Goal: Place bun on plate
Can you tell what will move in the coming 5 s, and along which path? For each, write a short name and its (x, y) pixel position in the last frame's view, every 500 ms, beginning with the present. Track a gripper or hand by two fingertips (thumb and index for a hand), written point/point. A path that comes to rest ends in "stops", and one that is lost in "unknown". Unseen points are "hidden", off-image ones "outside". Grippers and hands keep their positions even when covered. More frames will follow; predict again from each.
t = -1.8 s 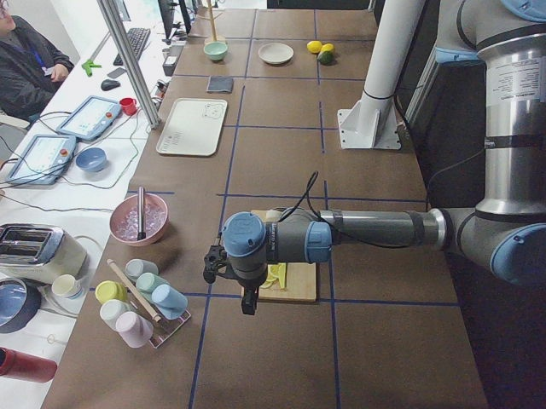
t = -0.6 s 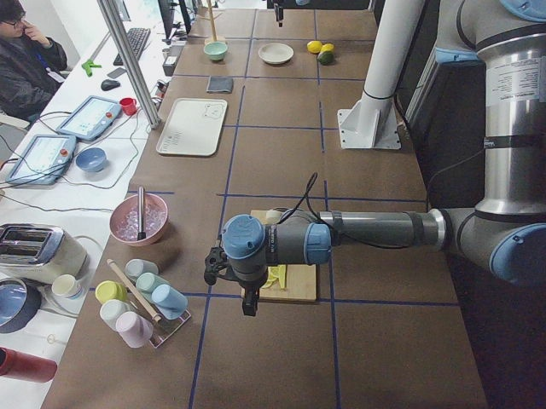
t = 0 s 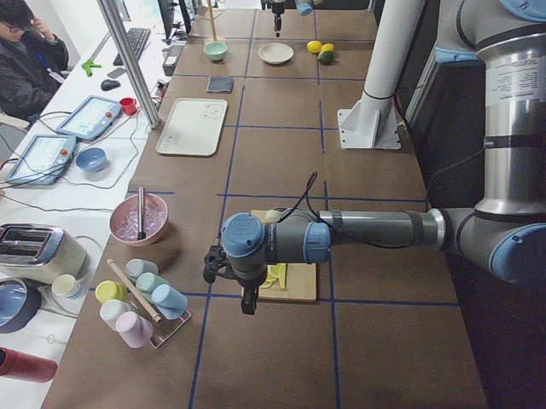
round cream plate: (276, 54) (276, 54) (276, 54) (273, 56) (265, 68) (259, 81) (262, 98) (264, 115) (266, 127) stops
seated person's hand: (33, 26)/(30, 20) (32, 27)/(29, 22) (32, 28)/(29, 23) (31, 28)/(28, 23) (30, 28)/(27, 22) (28, 27)/(25, 21) (27, 26)/(22, 19) (25, 25)/(20, 18) stops
robot's right gripper: (279, 37)/(278, 31) (280, 44)/(278, 38) (280, 47)/(279, 42) (279, 46)/(279, 46) (269, 50)/(269, 50) (259, 77)/(259, 77) (264, 106)/(264, 106) (269, 114)/(269, 113) (259, 104)/(262, 98) (246, 72)/(248, 65) (251, 34)/(249, 28)

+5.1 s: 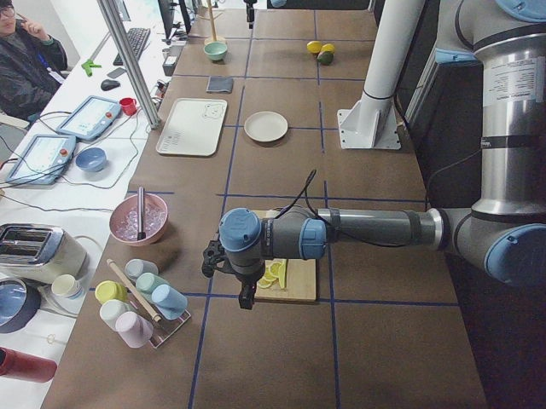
seated person's hand: (23, 26)/(17, 19) (22, 26)/(17, 17) (22, 28)/(17, 19) (21, 28)/(16, 20) (20, 29)/(15, 19) (20, 29)/(14, 19) (18, 30)/(15, 19) (17, 32)/(15, 20) (15, 32)/(13, 21) stops
robot's left gripper: (251, 302)/(258, 271) (251, 302)/(258, 271) (251, 302)/(258, 271) (247, 300)/(254, 269) (229, 287)/(241, 258) (225, 271)/(240, 246) (237, 260)/(247, 235) (247, 243)/(253, 220) (266, 225)/(270, 204) (274, 224)/(278, 204) (276, 227)/(279, 210)
robot's right gripper: (253, 26)/(252, 20) (268, 3)/outside outside (275, 0)/outside (276, 1)/outside stops

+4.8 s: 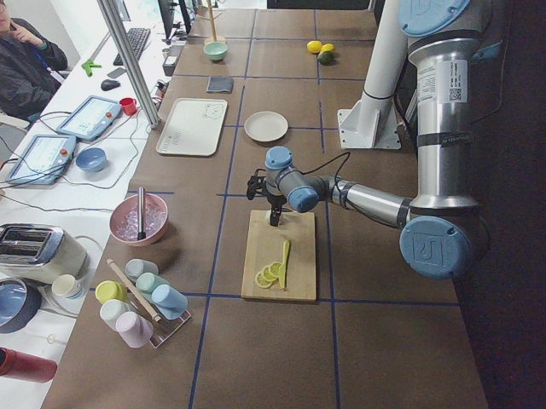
small white bun: (274, 217) (274, 215) (273, 213) (271, 192) (269, 155) (269, 133) (271, 124) stops
robot's left gripper: (276, 226)/(280, 207) (276, 224)/(278, 213) (273, 217)/(276, 208) (273, 207)/(274, 202) (267, 161)/(268, 157) (269, 130)/(268, 126) (271, 125)/(271, 121) (272, 127)/(272, 115) (266, 137)/(270, 123) (246, 184)/(257, 168) (238, 254)/(250, 229)

